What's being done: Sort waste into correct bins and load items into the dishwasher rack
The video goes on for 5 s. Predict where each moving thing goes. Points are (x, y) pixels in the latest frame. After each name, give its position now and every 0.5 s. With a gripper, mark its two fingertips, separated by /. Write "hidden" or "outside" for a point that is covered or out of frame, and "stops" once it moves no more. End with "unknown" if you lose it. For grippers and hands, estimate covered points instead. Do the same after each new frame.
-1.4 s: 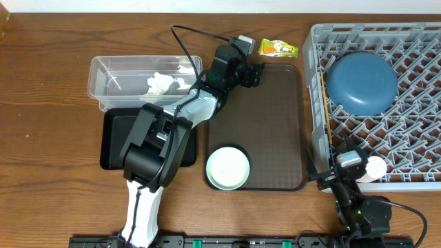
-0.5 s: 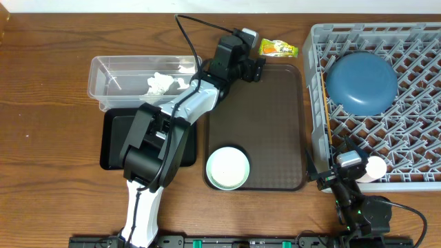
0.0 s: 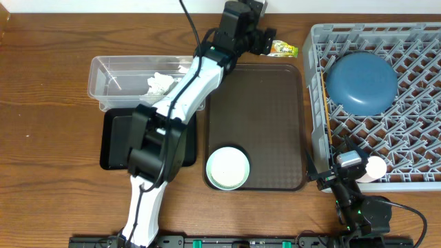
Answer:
yellow-green snack wrapper: (278, 49) (280, 48) (282, 48) (283, 48) (247, 54) (211, 61) (182, 69) (180, 79) (179, 84) (178, 85) hidden
mint green bowl: (227, 168) (227, 168) (227, 168) (227, 168) (227, 168) (227, 168) (227, 168) (227, 168) (227, 168) (222, 163) (209, 150)
white rice: (227, 167) (227, 167) (227, 167) (227, 167) (227, 167) (227, 167) (227, 167) (227, 167) (227, 167) (222, 163) (208, 150)
robot's left gripper: (251, 19)/(276, 28) (256, 43)/(278, 51) (261, 47)/(282, 55) (266, 46)/(272, 48) (260, 49)/(261, 49) (219, 45)/(220, 45) (151, 57)/(152, 57) (152, 90)/(167, 87) (208, 137)/(223, 137) (246, 165)/(264, 169) (251, 172)/(252, 172)

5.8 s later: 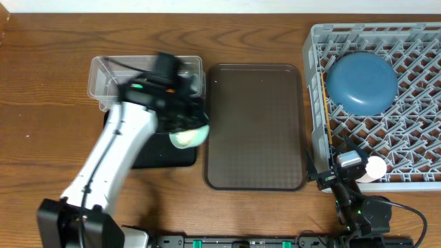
mint green bowl: (188, 129) (174, 127) (167, 126) (165, 127) (165, 130) (169, 127) (211, 100) (276, 93) (340, 110) (363, 124) (373, 130)
white rice: (186, 131) (162, 141) (152, 146) stops
robot's left gripper: (207, 120)/(207, 120) (176, 122)/(176, 122) (168, 123)/(168, 123) (168, 123)/(168, 123) (168, 123)/(168, 123) (172, 126)/(172, 126) (204, 85)/(204, 85) (295, 81)/(295, 81) (347, 87)/(350, 88) (347, 87)/(351, 89) (270, 80)/(277, 80)

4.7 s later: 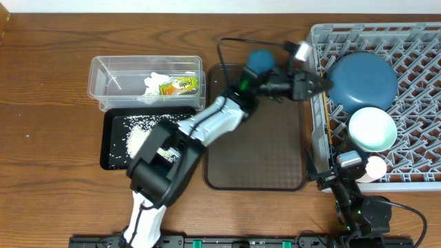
mint green bowl: (373, 130) (373, 130) (373, 130) (373, 130) (373, 130) (373, 130) (374, 128) (374, 117) (358, 91) (358, 91) (366, 101)
robot's left gripper: (327, 79)/(331, 81) (222, 92)/(232, 92) (122, 127)/(154, 123) (112, 130)/(151, 124) stops
robot's right gripper: (305, 148)/(342, 137) (305, 148)/(342, 137) (294, 156)/(326, 140) (316, 156)/(354, 148) (364, 121)/(399, 137) (405, 127)/(422, 145) (395, 133)/(405, 144) (404, 129)/(404, 129) (394, 94)/(394, 94) (370, 91)/(370, 91) (373, 102)/(373, 102)

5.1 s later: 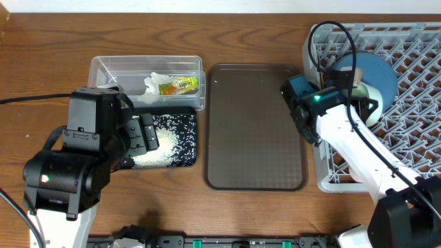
mint green bowl: (369, 104) (373, 111) (362, 109) (376, 111) (371, 112) hidden hidden hidden (341, 131) stops
robot's right gripper: (376, 104)/(376, 104) (381, 115)/(381, 115) (369, 108)/(369, 108) (388, 115)/(388, 115) (374, 116)/(374, 116) (338, 119)/(352, 117) (326, 110)/(342, 109) (281, 112)/(326, 105) (316, 135)/(365, 128) (328, 117)/(371, 121) (315, 144)/(350, 145)

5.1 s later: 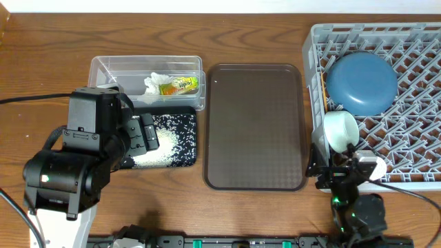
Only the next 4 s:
robot's left gripper: (111, 130)/(151, 123) (111, 130)/(151, 123) (111, 130)/(151, 123) (99, 124)/(142, 118) (105, 121)/(144, 116) (114, 141)/(149, 137) (125, 141)/(158, 138) stops

